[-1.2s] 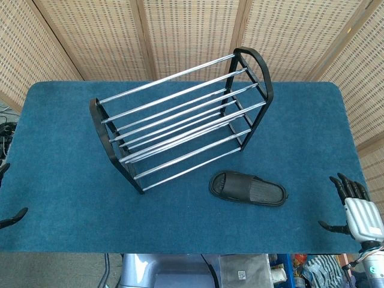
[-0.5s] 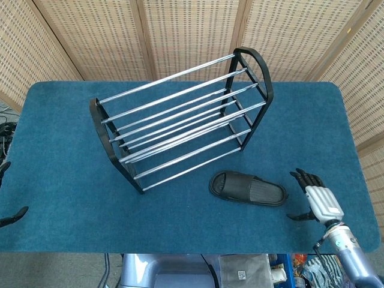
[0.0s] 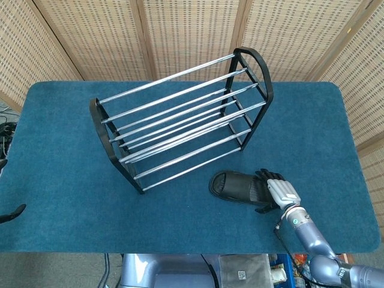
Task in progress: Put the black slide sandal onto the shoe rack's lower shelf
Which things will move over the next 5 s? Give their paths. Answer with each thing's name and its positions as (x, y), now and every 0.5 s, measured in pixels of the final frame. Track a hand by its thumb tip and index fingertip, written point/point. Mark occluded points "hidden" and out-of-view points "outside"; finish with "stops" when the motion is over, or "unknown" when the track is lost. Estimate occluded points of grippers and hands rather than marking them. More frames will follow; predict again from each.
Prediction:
black slide sandal: (248, 188) (248, 188) (248, 188) (246, 189) (244, 183) (241, 174) (220, 163) (212, 156) (207, 150) (204, 144) (201, 141)
right robot hand: (255, 210)/(256, 172) (256, 209)/(256, 172) (260, 207)/(260, 172) (260, 206)/(262, 175) (257, 201)/(263, 174) (253, 193)/(262, 168) (230, 184)/(242, 159) (221, 180)/(235, 157) (215, 175)/(231, 154) (209, 169)/(227, 150) (203, 166)/(222, 147)

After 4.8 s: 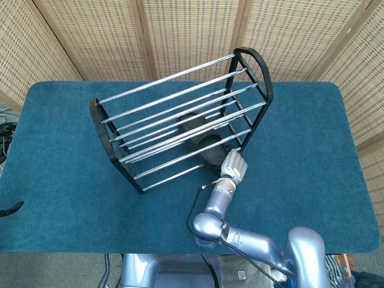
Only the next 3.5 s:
black slide sandal: (203, 140) (198, 142) (193, 150) stops
left robot hand: (23, 202)/(6, 157) (23, 202)/(5, 157) (23, 202)/(5, 157) (24, 202)/(6, 158) (26, 203)/(9, 158) (27, 203)/(12, 158) (28, 203)/(12, 159) (31, 203)/(15, 159)
right robot hand: (204, 165)/(224, 146) (201, 167)/(218, 148) (197, 169)/(222, 145) (197, 170)/(223, 145) (191, 175)/(216, 149) (199, 183)/(217, 151) (224, 192)/(228, 152) (275, 207)/(277, 164)

